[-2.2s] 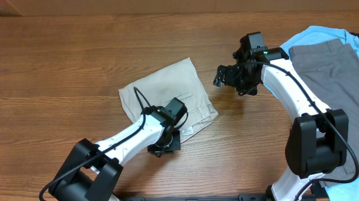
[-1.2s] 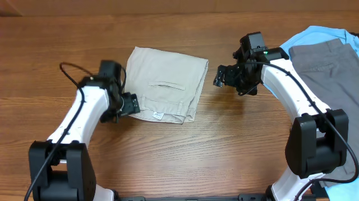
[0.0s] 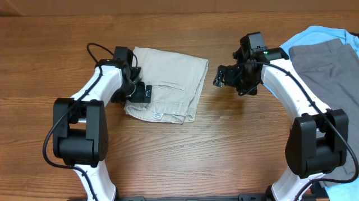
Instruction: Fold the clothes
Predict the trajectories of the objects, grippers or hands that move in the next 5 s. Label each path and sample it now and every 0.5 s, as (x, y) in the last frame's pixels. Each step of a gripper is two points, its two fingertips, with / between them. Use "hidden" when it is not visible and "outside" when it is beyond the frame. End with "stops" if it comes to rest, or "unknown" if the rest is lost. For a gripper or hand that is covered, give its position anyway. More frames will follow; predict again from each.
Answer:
folded beige shorts: (166, 85) (154, 85) (142, 84) (113, 81) (69, 75) (52, 74) (53, 76) stops
robot's left gripper: (126, 100)/(150, 100) (139, 100)/(141, 100) (120, 101)/(122, 101) (84, 96)/(86, 95) (41, 91)/(43, 90) (15, 91)/(43, 83) (71, 66)/(71, 66) (97, 89)/(97, 89) (87, 94)/(87, 94) (100, 87)/(109, 84) (119, 86)/(140, 78)

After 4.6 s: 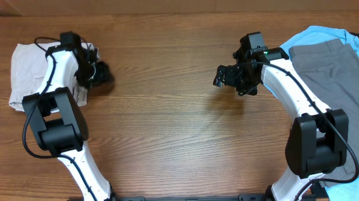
robot's left gripper: (103, 83)/(116, 78) (124, 86)/(145, 78) (128, 86)/(150, 79) stops
robot's right gripper: (215, 84)/(238, 90) (215, 84)/(238, 90) (215, 84)/(238, 90) (215, 84)/(238, 90) (207, 86)/(231, 90) (177, 102)/(203, 92) (239, 125)/(266, 103) (287, 170)/(318, 149) (296, 185)/(330, 171) (287, 159)/(321, 152) (271, 119)/(300, 115)

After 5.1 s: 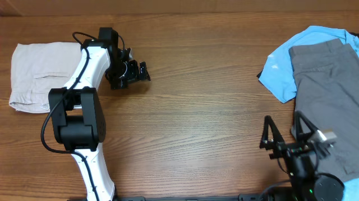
robot's left gripper: (128, 86)/(150, 79) (128, 86)/(150, 79) (128, 86)/(150, 79) (128, 86)/(150, 79) (128, 86)/(150, 79) (128, 86)/(150, 79) (128, 86)/(150, 79) (148, 83)/(171, 80) (170, 66)/(198, 75) (106, 64)/(143, 76) (74, 111)/(118, 123)
robot's right gripper: (267, 115)/(295, 111) (264, 110)/(291, 107) (260, 111)/(288, 108) (248, 118)/(278, 110) (251, 117)/(281, 110) stops

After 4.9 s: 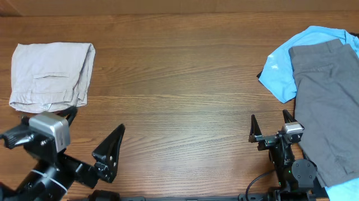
robot's left gripper: (78, 108)/(122, 123) (55, 134)/(101, 139) (69, 123)/(109, 127) (85, 114)/(114, 113) (94, 113)/(122, 113) (100, 117)/(129, 118) (99, 117)/(129, 119) (95, 118)/(125, 118) stops

